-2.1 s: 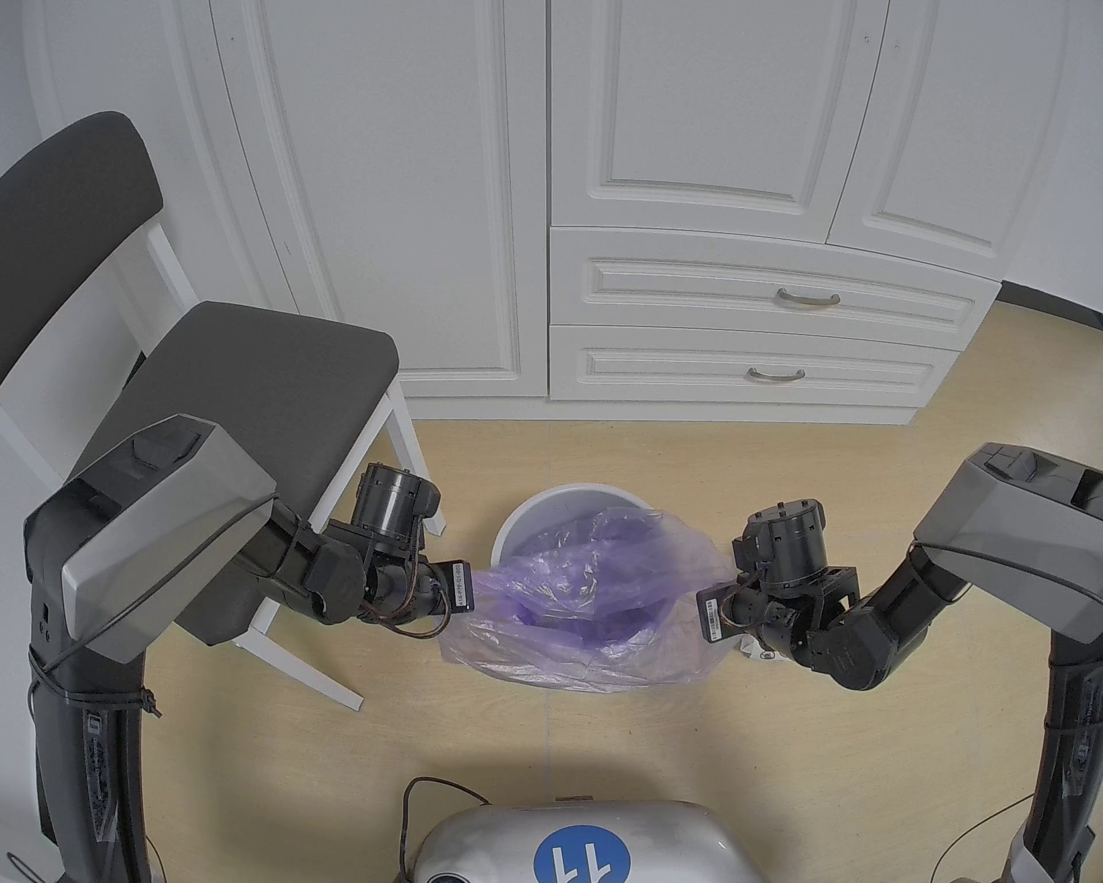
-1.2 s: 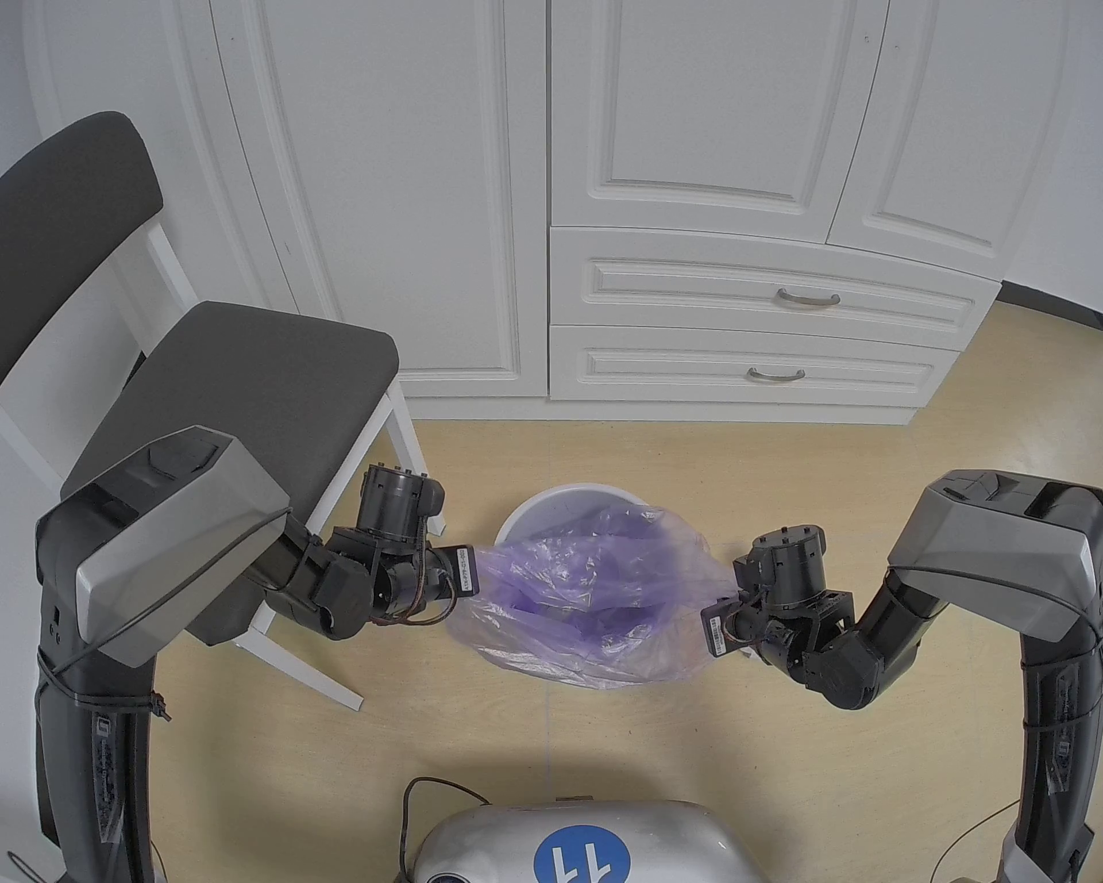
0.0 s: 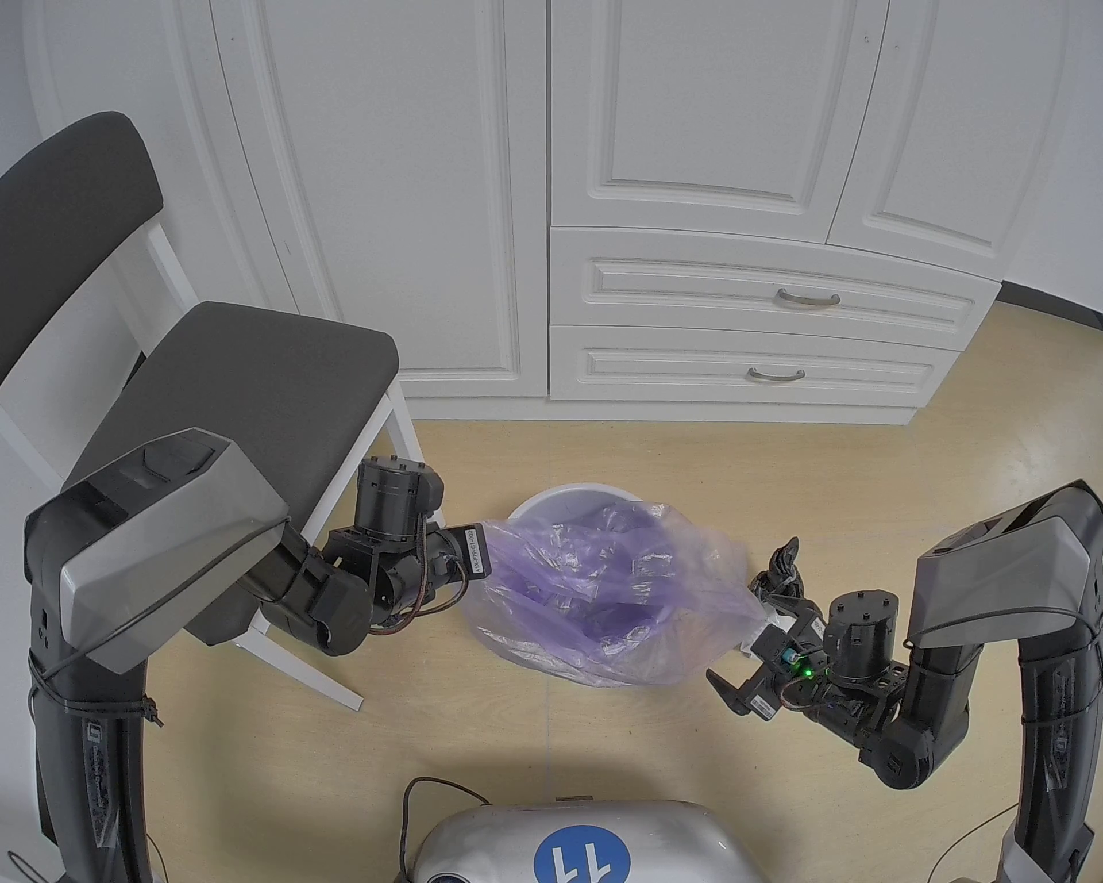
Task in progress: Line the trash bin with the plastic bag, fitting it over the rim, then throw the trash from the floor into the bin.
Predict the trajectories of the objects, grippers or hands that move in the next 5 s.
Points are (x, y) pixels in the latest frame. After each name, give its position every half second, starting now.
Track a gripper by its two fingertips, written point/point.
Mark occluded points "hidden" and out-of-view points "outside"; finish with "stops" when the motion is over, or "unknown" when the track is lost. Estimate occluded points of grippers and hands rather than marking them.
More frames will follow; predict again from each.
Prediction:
robot's left gripper: (466, 540)/(470, 540) (466, 533)/(470, 533) (479, 532)/(483, 531) (481, 538)/(485, 537) (456, 529)/(460, 528) (449, 528)/(453, 527) (443, 527)/(447, 526) (445, 529)/(450, 528) (445, 538)/(466, 533) (423, 552)/(492, 538) (421, 543)/(491, 531)
robot's right gripper: (712, 672)/(768, 603) (673, 680)/(730, 604) (604, 655)/(672, 584) (568, 619)/(638, 551) (561, 638)/(617, 560) (596, 616)/(648, 541) (606, 644)/(655, 565) (625, 613)/(666, 552) (641, 524)/(644, 520) (652, 478)/(655, 475) (671, 429)/(674, 427)

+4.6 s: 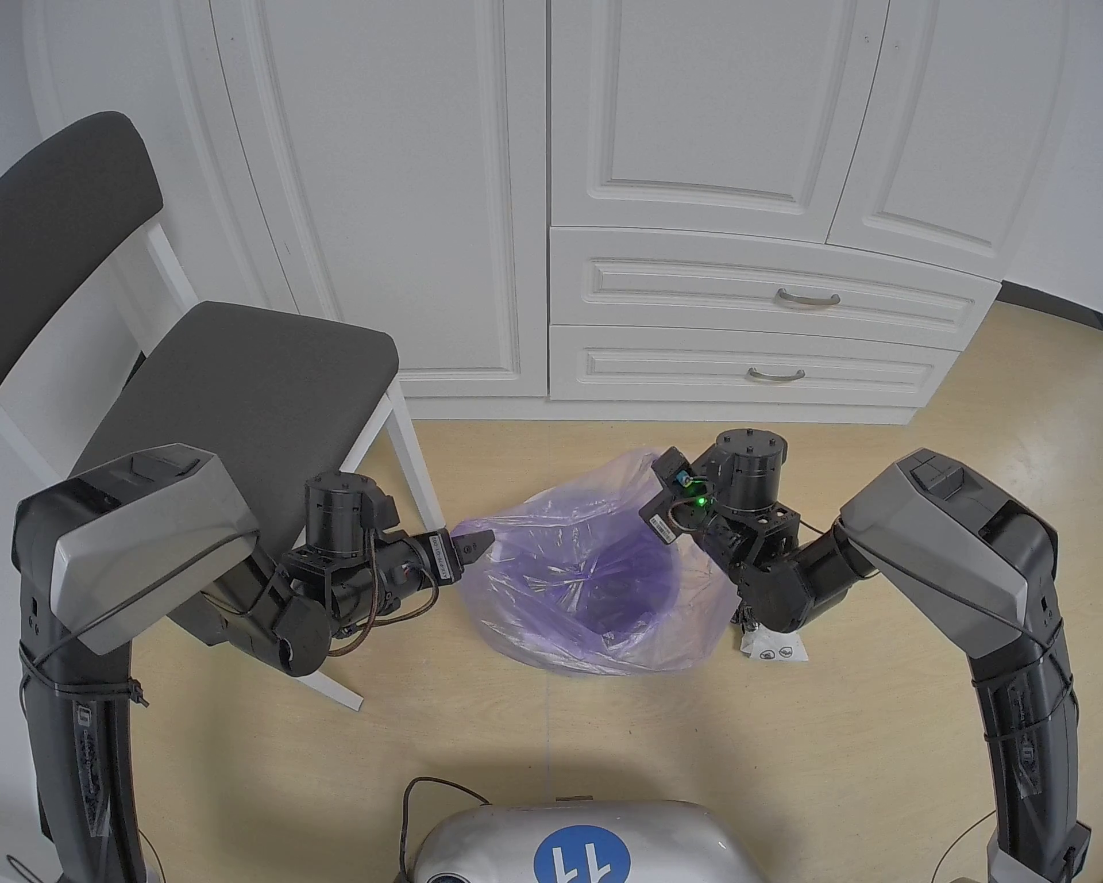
purple plastic bag: (601, 574) (601, 569) (600, 564) (601, 574) (600, 573) (599, 571) (598, 569) (601, 566) (604, 555) stops
robot's left gripper: (421, 549)/(490, 534) (424, 543)/(494, 532) (441, 536)/(512, 526) (450, 540)/(520, 527) (448, 540)/(518, 526) (449, 543)/(518, 528) (453, 547)/(522, 532) (454, 516)/(523, 497) (438, 493)/(507, 469) (441, 495)/(509, 472) (430, 486)/(493, 461)
robot's right gripper: (657, 464)/(660, 462) (669, 427)/(672, 425) (660, 443)/(663, 441) (701, 478)/(705, 478) (693, 477)/(696, 478) (666, 479)/(670, 480) (665, 478)/(733, 491) (688, 542)/(764, 533) (691, 543)/(765, 537) (711, 515)/(776, 528) (687, 528)/(743, 557)

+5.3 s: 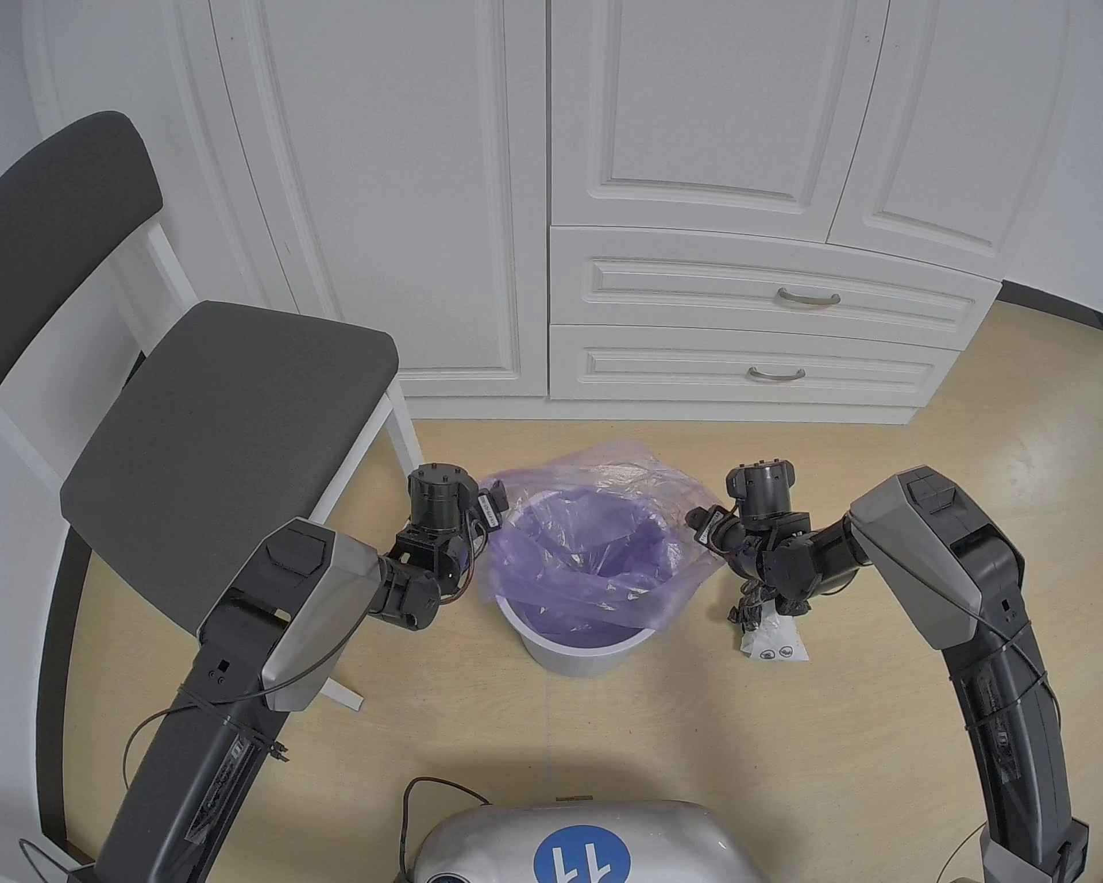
purple plastic bag: (598, 547) (600, 558) (600, 559) (597, 567) (597, 579) stops
robot's left gripper: (435, 506)/(498, 483) (434, 532)/(497, 509) (425, 528)/(492, 507) (433, 532)/(507, 520) (412, 565)/(488, 570) (407, 581)/(481, 588) (412, 597)/(484, 604) (422, 596)/(494, 597) (427, 599)/(500, 600) stops
robot's right gripper: (691, 519)/(745, 552) (712, 538)/(767, 570) (711, 541)/(773, 567) (673, 608)/(747, 606) (660, 671)/(735, 651) (662, 691)/(737, 665) (650, 644)/(725, 628) (671, 642)/(747, 617) (695, 655)/(766, 621) (667, 640)/(741, 618) (674, 662)/(744, 639)

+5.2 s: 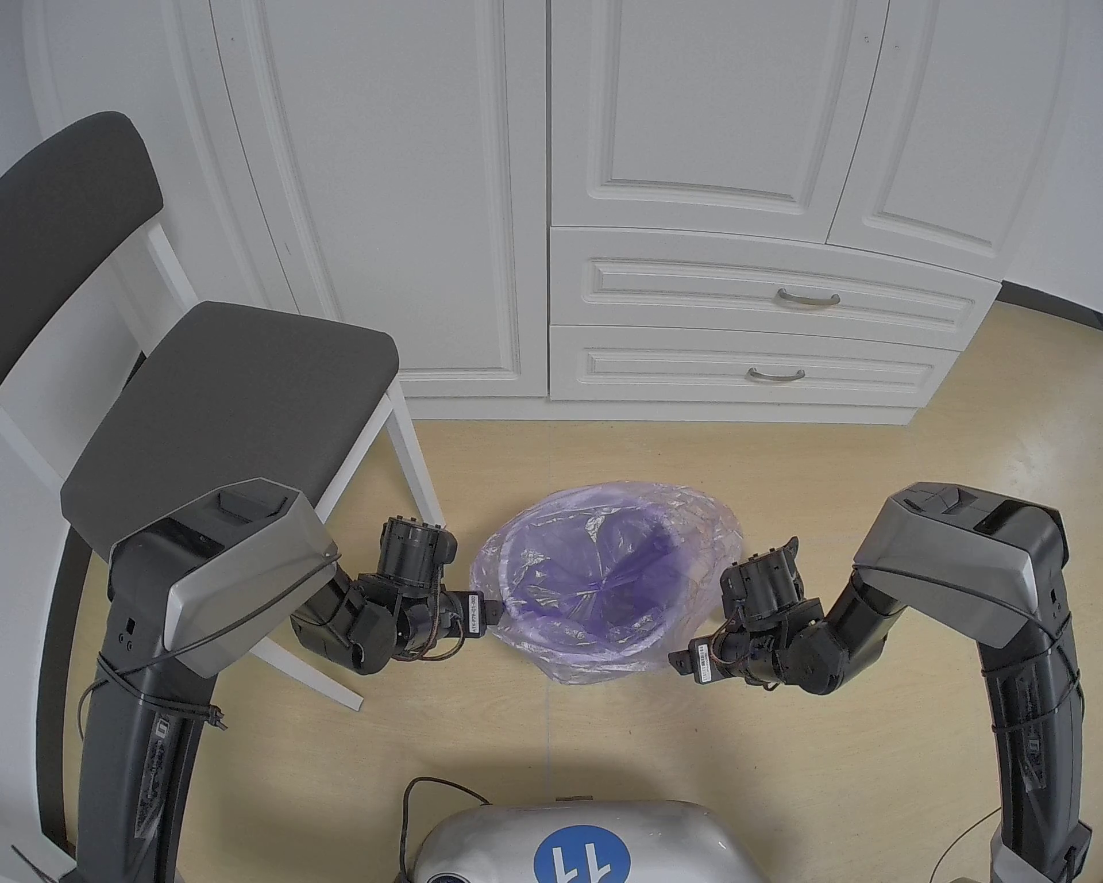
robot's left gripper: (428, 604)/(500, 606) (425, 610)/(494, 611) (423, 597)/(495, 600) (417, 586)/(489, 589) (427, 594)/(497, 597) (436, 586)/(503, 582) (423, 593)/(491, 590) (412, 555)/(479, 547) (407, 545)/(473, 535) (404, 549)/(473, 544) (422, 563)/(493, 566)
robot's right gripper: (676, 658)/(744, 641) (711, 648)/(777, 640) (736, 584)/(803, 577) (709, 539)/(769, 555) (700, 578)/(756, 597) (698, 580)/(754, 600) (696, 585)/(752, 604) (703, 571)/(758, 591) (709, 551)/(762, 573) (707, 558)/(760, 578) (711, 526)/(763, 547)

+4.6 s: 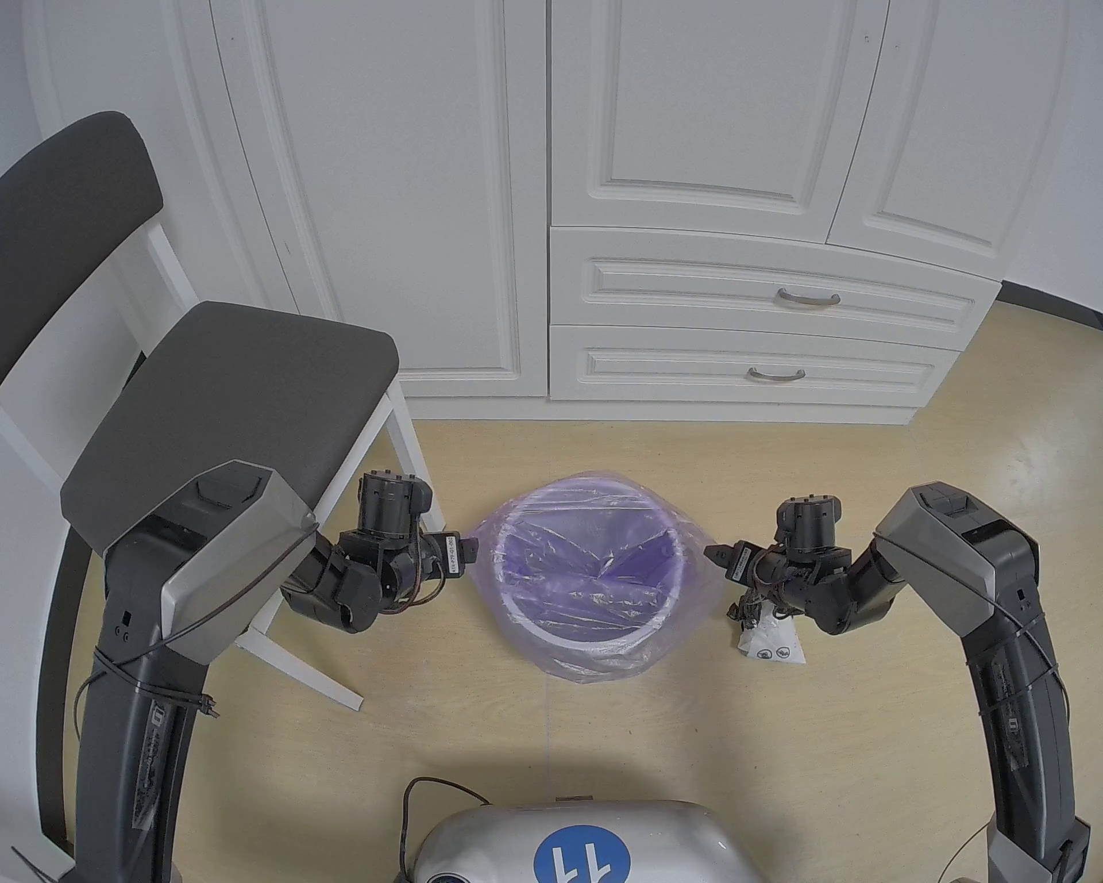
robot's left gripper: (404, 545)/(474, 541) (422, 574)/(493, 579) (432, 621)/(504, 637) (419, 585)/(492, 601) (450, 553)/(522, 559) (471, 537)/(541, 546) (466, 499)/(537, 499) (457, 491)/(526, 485) (446, 490)/(513, 481) (440, 534)/(507, 521) (437, 537)/(503, 520)
robot's right gripper: (708, 553)/(761, 573) (708, 522)/(761, 544) (701, 514)/(755, 535) (697, 532)/(754, 547) (707, 536)/(761, 553) (716, 533)/(767, 554) stops

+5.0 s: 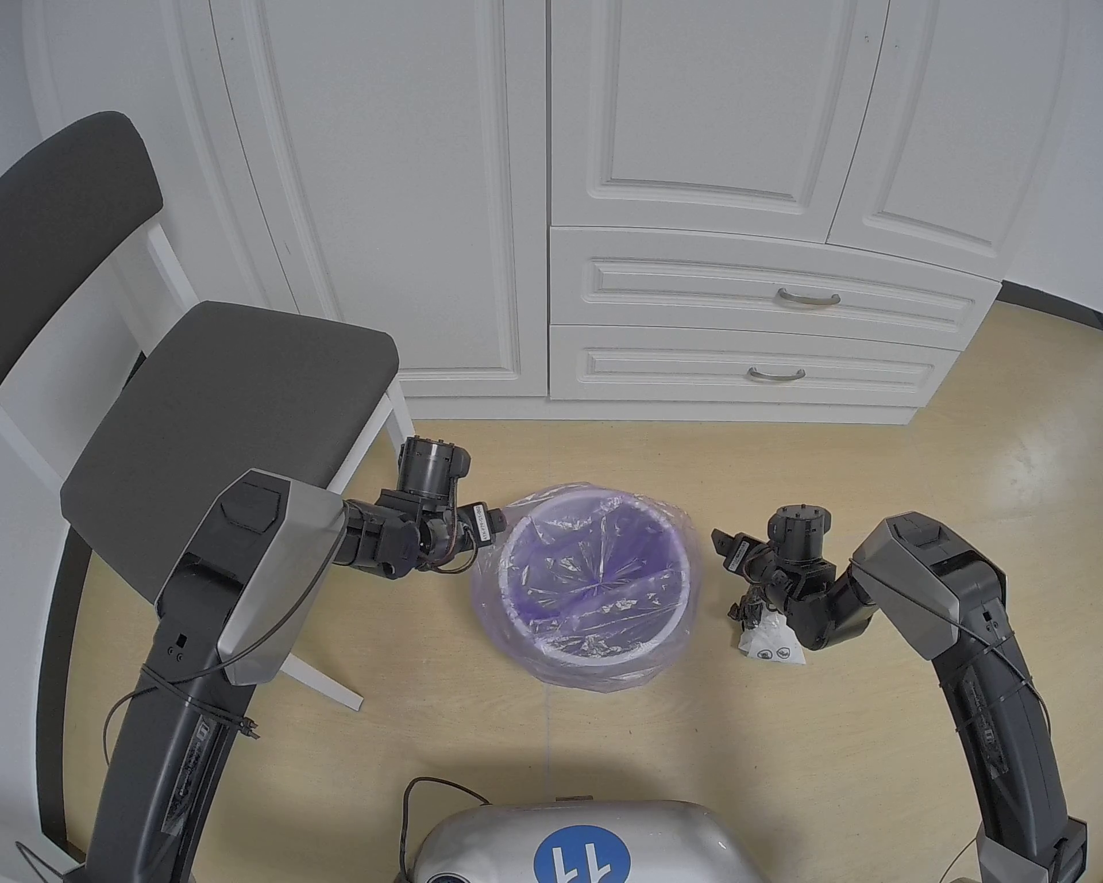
robot's left gripper: (437, 537)/(503, 520) (438, 559)/(500, 543) (428, 568)/(491, 552) (423, 556)/(488, 543) (392, 564)/(462, 572) (417, 568)/(485, 579) (430, 576)/(495, 585) (411, 579)/(477, 581) (395, 580)/(467, 585) (388, 572)/(463, 577) (389, 561)/(464, 563)
robot's right gripper: (717, 534)/(768, 555) (703, 530)/(755, 551) (679, 552)/(734, 565) (679, 550)/(733, 566) (691, 548)/(744, 568) (694, 547)/(746, 568) (694, 547)/(747, 567) (695, 545)/(748, 565) (709, 568)/(763, 579) (685, 617)/(741, 618) (690, 582)/(747, 591)

